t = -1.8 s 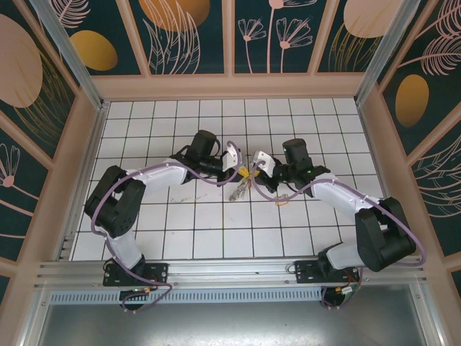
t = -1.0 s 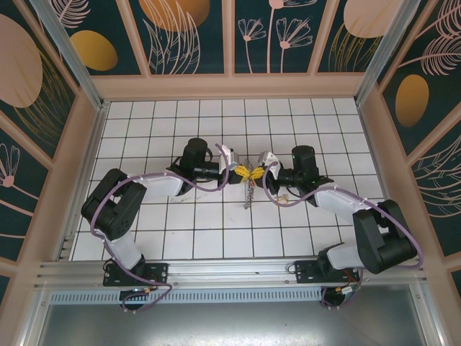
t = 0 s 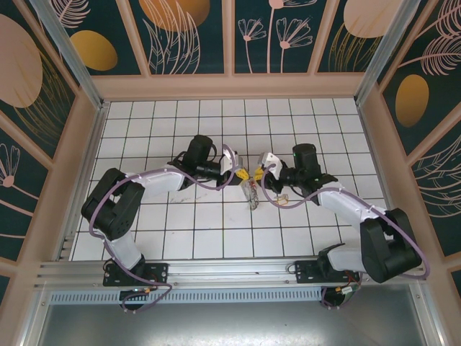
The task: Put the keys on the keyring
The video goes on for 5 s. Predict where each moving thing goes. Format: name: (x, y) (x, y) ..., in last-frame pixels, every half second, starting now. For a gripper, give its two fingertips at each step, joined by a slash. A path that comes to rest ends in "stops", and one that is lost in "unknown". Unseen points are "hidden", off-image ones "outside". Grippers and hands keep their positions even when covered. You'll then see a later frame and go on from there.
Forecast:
metal key organizer ring: (249, 187) (247, 187) (246, 187) (246, 187) (245, 184) (234, 183) (233, 186) (236, 192) stops
key with red tag: (253, 187) (250, 188) (250, 187) (252, 185) (249, 182) (237, 179) (243, 183) (258, 190) stops
key with lilac tag: (255, 198) (248, 197) (248, 197) (251, 197) (253, 191) (240, 190) (242, 195) (252, 202) stops
robot's left gripper: (247, 177)/(247, 178) (247, 177)/(247, 178) (248, 176)/(248, 176) (247, 178)/(247, 178) (241, 171)/(241, 171) (231, 171)/(231, 171) (242, 174)/(242, 174) (256, 186)/(255, 194) (220, 148)/(239, 166) (190, 154)/(214, 154) (192, 154)/(216, 153)
robot's right gripper: (254, 177)/(255, 173) (250, 177)/(251, 173) (252, 182)/(253, 180) (253, 182)/(255, 178) (274, 153)/(278, 151) (278, 154)/(282, 152) (279, 154)/(283, 153) (281, 159)/(286, 159) (256, 169)/(262, 169) (247, 174)/(254, 173) (245, 176)/(250, 175)

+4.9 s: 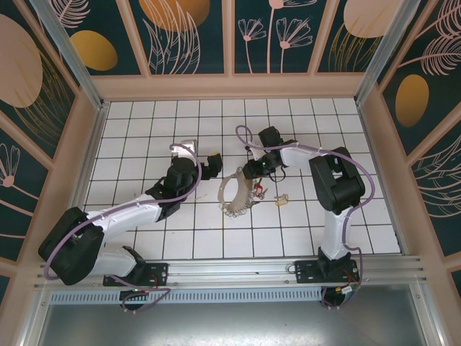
metal key organizer ring: (236, 192) (236, 192) (237, 186) (242, 183) (241, 166) (240, 145) (239, 138) (239, 141) stops
key with red tag: (259, 190) (259, 190) (259, 190) (262, 188) (258, 174) (252, 156) (249, 151) (248, 155) (246, 160) stops
key with lilac tag: (254, 202) (254, 202) (254, 202) (257, 201) (254, 184) (249, 163) (245, 158) (241, 163) (240, 167) (239, 170) (241, 166)
robot's left gripper: (192, 154)/(216, 154) (192, 153)/(216, 151) (202, 168)/(222, 166) (228, 177)/(230, 177) (232, 145)/(232, 145) (230, 137)/(231, 137) stops
robot's right gripper: (245, 176)/(250, 174) (246, 174)/(246, 174) (251, 164)/(251, 164) (253, 164)/(253, 164) (270, 144)/(278, 141) (271, 150)/(277, 145) (258, 166)/(262, 160) (254, 168)/(256, 164) (247, 170)/(249, 166) (245, 165)/(248, 160) (246, 161)/(248, 158)

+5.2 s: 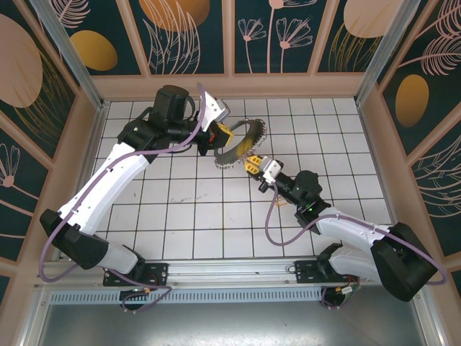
robot's right gripper: (246, 161)/(247, 159) (245, 161)/(247, 158) (243, 162)/(246, 158) (244, 158)/(248, 154) (243, 159)/(248, 153) (245, 156)/(248, 152) (247, 156)/(250, 153) (248, 155)/(250, 153) (249, 152)/(250, 152) (252, 154)/(252, 154) (261, 154)/(261, 154)

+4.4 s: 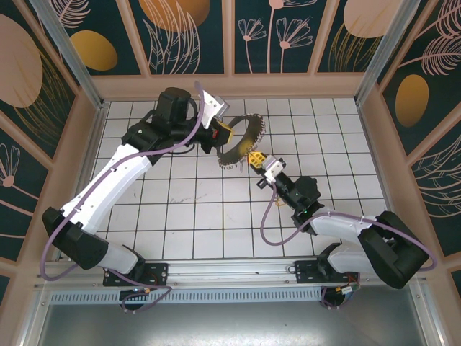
metal key organizer ring: (241, 141) (240, 145) (240, 149) (242, 156) (250, 172) (245, 178) (253, 179) (254, 179) (251, 179) (243, 180) (247, 186)
key with red tag: (252, 156) (254, 158) (255, 159) (257, 161) (257, 166) (253, 177) (259, 182) (260, 179) (258, 181) (253, 180) (254, 185)
key with lilac tag: (242, 165) (245, 167) (249, 168) (251, 170) (248, 174) (246, 184) (252, 187) (251, 187) (251, 185) (246, 185) (249, 190)
robot's left gripper: (232, 132)/(232, 132) (233, 133)/(233, 133) (226, 137)/(229, 136) (222, 149)/(229, 147) (215, 166)/(223, 163) (212, 154)/(217, 154) (242, 170)/(245, 170) (246, 178)/(247, 178) (240, 165)/(242, 166) (223, 158)/(225, 161) (239, 169)/(240, 172)
robot's right gripper: (251, 153)/(251, 153) (259, 153)/(259, 153) (258, 155)/(258, 155) (257, 155)/(257, 155) (257, 162)/(257, 162) (249, 176)/(249, 176) (257, 176)/(257, 176) (259, 174)/(259, 174) (257, 174)/(257, 174) (250, 174)/(250, 174) (251, 180)/(251, 180)

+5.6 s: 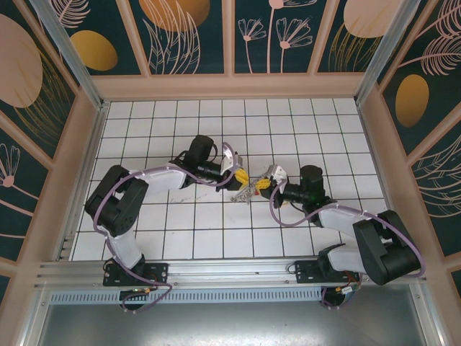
metal key organizer ring: (253, 185) (253, 185) (253, 185) (253, 185) (253, 185) (253, 185) (252, 185) (250, 185) (244, 185) (245, 183) (242, 189)
key with red tag: (258, 190) (258, 190) (259, 190) (259, 190) (259, 190) (259, 189) (259, 189) (256, 187) (247, 184) (249, 186) (246, 188)
robot's left gripper: (247, 179)/(247, 183) (251, 176)/(250, 182) (252, 177)/(251, 182) (252, 175)/(251, 182) (249, 178)/(248, 185) (252, 172)/(251, 179) (253, 176)/(252, 181) (254, 179)/(254, 179) (239, 173)/(240, 173) (242, 177)/(242, 177) (242, 182)/(242, 182)
robot's right gripper: (256, 185)/(256, 185) (257, 183)/(257, 183) (257, 183)/(257, 183) (258, 183)/(258, 183) (258, 182)/(258, 182) (257, 181)/(257, 181) (257, 180)/(257, 180) (257, 179)/(257, 179) (258, 171)/(261, 166) (254, 176)/(257, 171) (250, 179)/(252, 173)

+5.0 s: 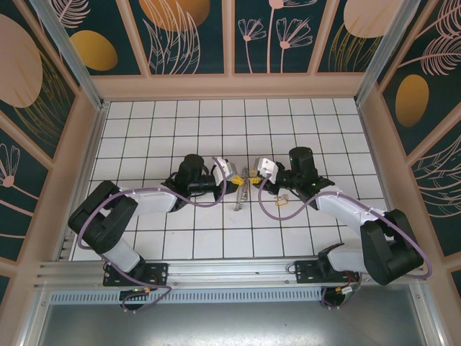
robot's right gripper: (250, 179)/(252, 173) (248, 182)/(249, 177) (249, 185)/(250, 179) (248, 187)/(249, 181) (248, 183)/(248, 180) (248, 183)/(248, 181) (248, 183)/(248, 183) (249, 182)/(249, 182) (249, 181)/(249, 181) (254, 174)/(257, 167) (284, 165)/(287, 166)

